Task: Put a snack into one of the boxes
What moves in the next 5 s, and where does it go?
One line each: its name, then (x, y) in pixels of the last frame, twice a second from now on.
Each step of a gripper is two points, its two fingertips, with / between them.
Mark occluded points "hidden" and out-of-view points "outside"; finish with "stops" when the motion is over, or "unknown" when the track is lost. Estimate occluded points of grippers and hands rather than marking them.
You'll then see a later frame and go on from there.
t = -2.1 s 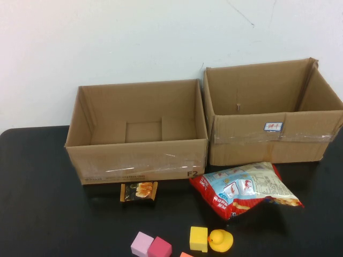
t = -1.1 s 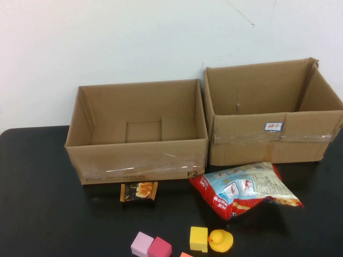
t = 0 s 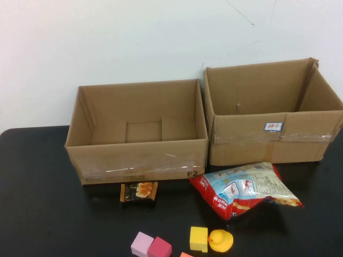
red and blue snack bag: (244, 189) (244, 189) (244, 189) (244, 189) (244, 189) (246, 191) (256, 198) (275, 186) (276, 188) (253, 206) (252, 207)
robot's left gripper: outside outside outside (19, 249)/(19, 249) (22, 237)/(22, 237) (21, 240)/(21, 240) (20, 237)/(20, 237) (21, 237)/(21, 237) (24, 237)/(24, 237) (27, 236)/(27, 236) (28, 236)/(28, 236)
robot's right gripper: outside outside outside outside (277, 215)/(289, 189) (267, 213)/(272, 189) (292, 198)/(292, 197) (309, 179)/(309, 179) (289, 173)/(289, 173) (270, 206)/(280, 194) (253, 217)/(265, 199)

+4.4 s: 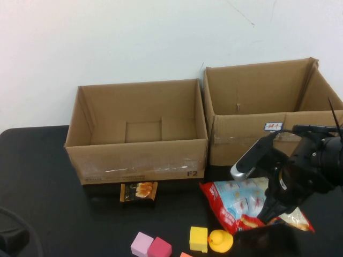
red and blue snack bag: (253, 206) (253, 208) (247, 203) (264, 203) (271, 198) (248, 156) (196, 110) (154, 126) (151, 132) stops
yellow cube: (199, 239) (198, 239) (191, 242) stops
yellow rubber duck: (220, 241) (220, 242) (213, 246) stops
robot's left gripper: (26, 236)/(26, 236) (28, 236)/(28, 236) (28, 236)/(28, 236) (28, 235)/(28, 235) (30, 235)/(30, 235) (31, 234)/(31, 234) (31, 234)/(31, 234) (32, 234)/(32, 234) (35, 234)/(36, 234) (39, 245)/(39, 245) (49, 235)/(49, 235)
robot's right gripper: (274, 202)/(279, 196) (260, 217)/(273, 200) (255, 221)/(260, 209) (269, 212)/(269, 211) (273, 175)/(273, 175) (262, 153)/(263, 153) (189, 63)/(189, 63) (162, 103)/(183, 87) (194, 96)/(208, 73) (246, 32)/(270, 4) (317, 89)/outside

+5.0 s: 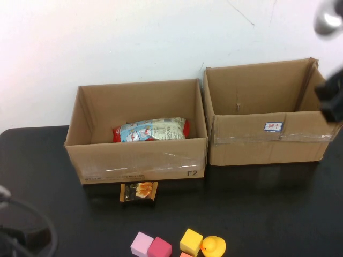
small black and orange snack packet: (139, 191) (139, 191) (139, 191) (139, 191) (139, 191) (139, 191) (141, 191) (147, 191) hidden hidden (146, 190)
robot's left gripper: (49, 235)/(49, 235) (87, 222)/(87, 222) (149, 220)/(154, 226) (141, 211)/(159, 230) (142, 207)/(156, 221) (129, 202)/(141, 213) (133, 213)/(134, 213) (145, 201)/(145, 201) (147, 198)/(163, 208) (148, 198)/(167, 210) (147, 202)/(152, 205)
robot's right gripper: (317, 89)/outside outside outside outside outside outside outside outside outside outside outside

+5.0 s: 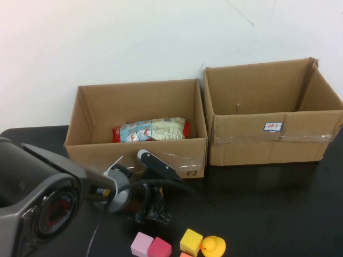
small black and orange snack packet: (146, 190) (160, 173) hidden hidden hidden hidden hidden hidden hidden hidden hidden
robot's left gripper: (147, 202)/(152, 205) (165, 184)/(166, 184) (250, 130)/(250, 130) (263, 62)/(287, 66) (293, 7)/(294, 8) (188, 81)/(188, 81) (149, 40)/(149, 40) (90, 140)/(90, 140) (41, 180)/(41, 180) (40, 185)/(40, 185) (41, 190)/(41, 190)

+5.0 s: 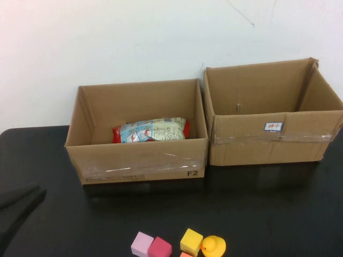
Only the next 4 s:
robot's left gripper: (41, 190)/(41, 190) (11, 210)/(11, 210) outside outside stops

